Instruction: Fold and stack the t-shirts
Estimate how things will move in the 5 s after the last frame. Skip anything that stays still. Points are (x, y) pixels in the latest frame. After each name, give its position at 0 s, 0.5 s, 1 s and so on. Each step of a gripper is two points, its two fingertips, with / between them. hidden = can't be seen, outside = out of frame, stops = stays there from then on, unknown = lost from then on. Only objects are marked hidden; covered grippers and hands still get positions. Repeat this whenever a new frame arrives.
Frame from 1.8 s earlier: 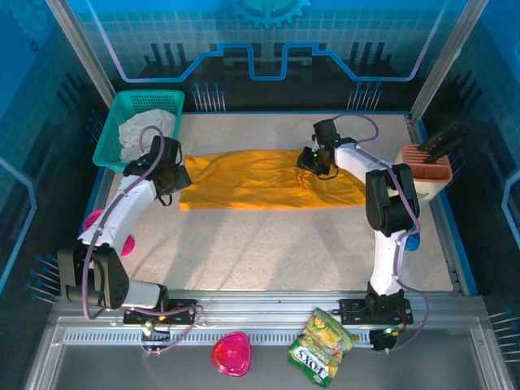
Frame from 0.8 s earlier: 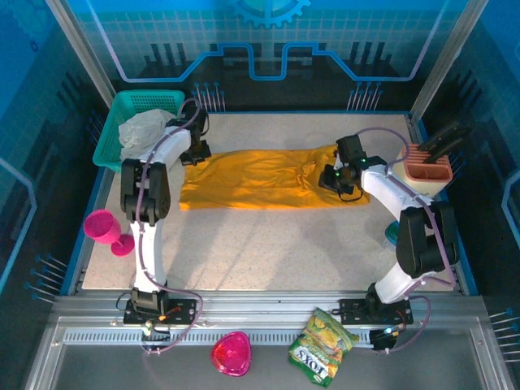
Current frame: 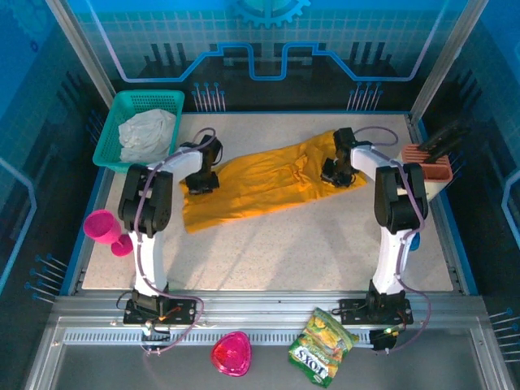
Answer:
orange t-shirt: (273, 181) (266, 190) (266, 190) (268, 190) (271, 189) (275, 186) (279, 190) stops
robot's left gripper: (200, 188)/(203, 188) (220, 220)/(224, 219) (210, 182)/(218, 180) (211, 209)/(215, 208) (225, 220)/(229, 219) (244, 234)/(248, 233) (251, 239)/(260, 237) (242, 201)/(264, 201) (225, 169)/(248, 188) (235, 228)/(234, 255) (252, 242)/(248, 266)
robot's right gripper: (327, 179)/(329, 181) (317, 153)/(319, 155) (326, 146)/(329, 148) (309, 187)/(311, 188) (300, 173)/(302, 175) (299, 161)/(301, 162) (303, 167)/(305, 168) (306, 142)/(314, 143) (309, 209)/(325, 185) (326, 278)/(323, 253) (309, 280)/(307, 258)

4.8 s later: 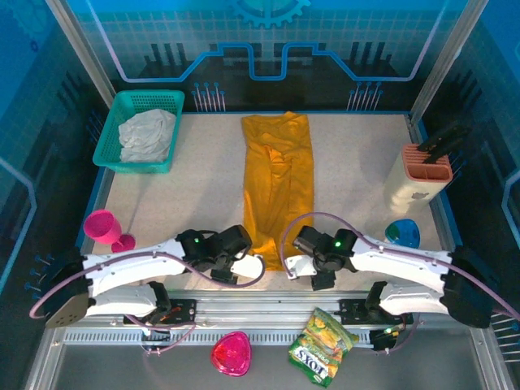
orange t-shirt: (279, 192) (279, 192) (278, 192) (277, 194) (276, 195) (275, 187) (275, 180) (275, 177) stops
robot's left gripper: (244, 243)/(239, 268) (254, 244)/(250, 268) (255, 248)/(249, 271) (254, 260)/(254, 260) (250, 252)/(250, 253) (244, 244)/(244, 244) (243, 194)/(243, 195) (249, 183)/(249, 184) (250, 177)/(252, 182) (242, 150)/(252, 168) (229, 146)/(242, 171)
robot's right gripper: (313, 279)/(310, 256) (306, 278)/(305, 258) (306, 278)/(305, 264) (305, 274)/(305, 269) (303, 268)/(303, 267) (307, 255)/(307, 255) (306, 200)/(306, 199) (307, 179)/(307, 178) (302, 179)/(303, 178) (301, 170)/(311, 160) (308, 178)/(318, 160)

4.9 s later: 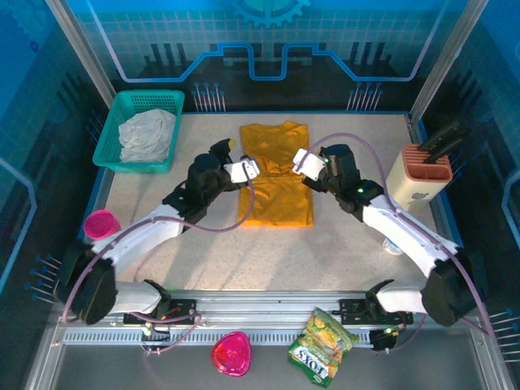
orange t-shirt: (275, 175) (275, 175) (275, 175) (274, 177) (272, 176) (281, 181) (282, 188) (283, 195) (283, 202) (286, 197) (288, 189)
robot's left gripper: (229, 139)/(243, 162) (245, 196)/(244, 221) (248, 209)/(244, 231) (248, 217)/(245, 230) (253, 213)/(253, 214) (248, 217)/(248, 217) (246, 234)/(246, 234) (248, 223)/(248, 223) (251, 182)/(251, 182) (258, 166)/(258, 166) (260, 159)/(261, 162)
robot's right gripper: (308, 169)/(320, 152) (306, 218)/(308, 199) (304, 231)/(303, 214) (303, 232)/(302, 218) (301, 220)/(301, 219) (306, 224)/(306, 223) (311, 241)/(310, 240) (314, 235)/(314, 235) (315, 194)/(315, 194) (312, 174)/(312, 173) (312, 174)/(317, 166)

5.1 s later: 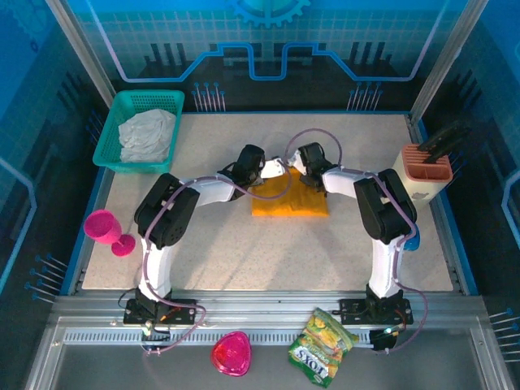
orange t-shirt: (288, 188) (288, 188) (288, 188) (288, 188) (285, 186) (282, 183) (280, 176) (276, 147) (277, 135) stops
robot's left gripper: (258, 151)/(261, 162) (220, 125)/(239, 139) (196, 136)/(226, 141) (229, 192)/(250, 194) (242, 201)/(259, 202) (248, 200)/(253, 200) (249, 188)/(249, 188) (245, 154)/(245, 154) (245, 144)/(246, 144) (232, 134)/(251, 136) (210, 93)/(241, 96)
robot's right gripper: (312, 171)/(321, 161) (334, 144)/(353, 142) (330, 174)/(346, 176) (320, 194)/(335, 197) (315, 198)/(328, 201) (311, 197)/(316, 198) (304, 186)/(305, 186) (302, 159)/(303, 159) (304, 143)/(305, 143) (300, 139)/(317, 142) (320, 125)/(343, 127)

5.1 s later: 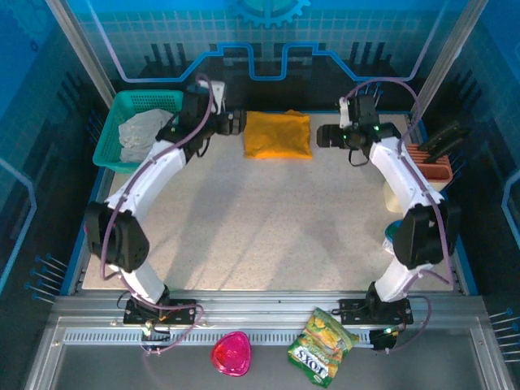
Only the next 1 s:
robot's left gripper: (206, 105)/(237, 108) (170, 170)/(200, 169) (148, 183)/(176, 175)
robot's right gripper: (323, 133)/(347, 135) (336, 187)/(364, 185) (335, 196)/(363, 192)

